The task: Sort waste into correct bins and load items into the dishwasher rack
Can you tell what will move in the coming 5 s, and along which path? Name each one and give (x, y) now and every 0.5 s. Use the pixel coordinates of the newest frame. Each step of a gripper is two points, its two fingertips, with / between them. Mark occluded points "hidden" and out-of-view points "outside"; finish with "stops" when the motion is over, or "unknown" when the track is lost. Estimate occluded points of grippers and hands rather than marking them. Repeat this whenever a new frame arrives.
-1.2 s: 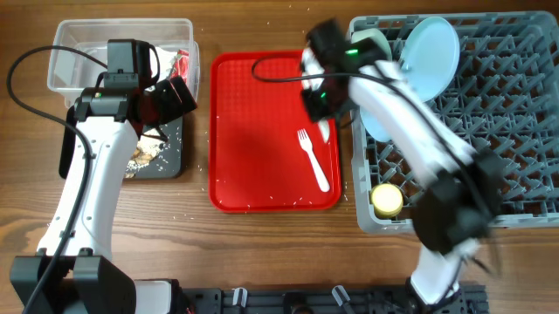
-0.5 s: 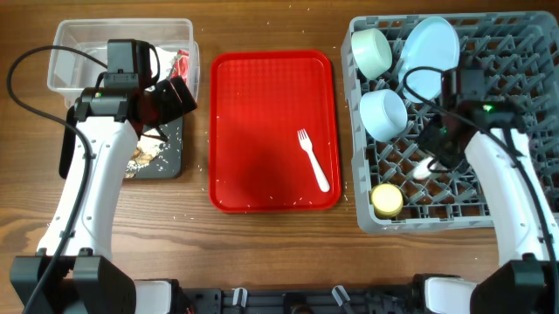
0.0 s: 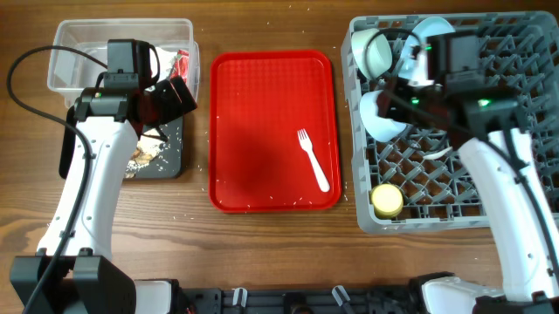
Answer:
white plastic fork: (313, 160) (313, 160) (314, 155) (320, 125) hidden (443, 148) (436, 157) stops
robot's right gripper: (385, 100)/(407, 107) (296, 157)/(315, 154) (310, 167)/(316, 166) (312, 167)/(313, 166) (442, 101)/(444, 102) (444, 132)/(460, 145) (401, 73)/(448, 85) (364, 98)/(419, 92) (390, 95)/(450, 86) (382, 158)/(431, 144) (378, 170)/(424, 156)

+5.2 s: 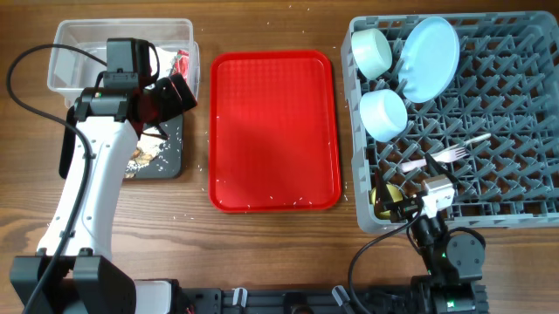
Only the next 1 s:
robot's left gripper: (145, 116)/(185, 96) (135, 105)/(176, 85) (147, 171)/(187, 164)

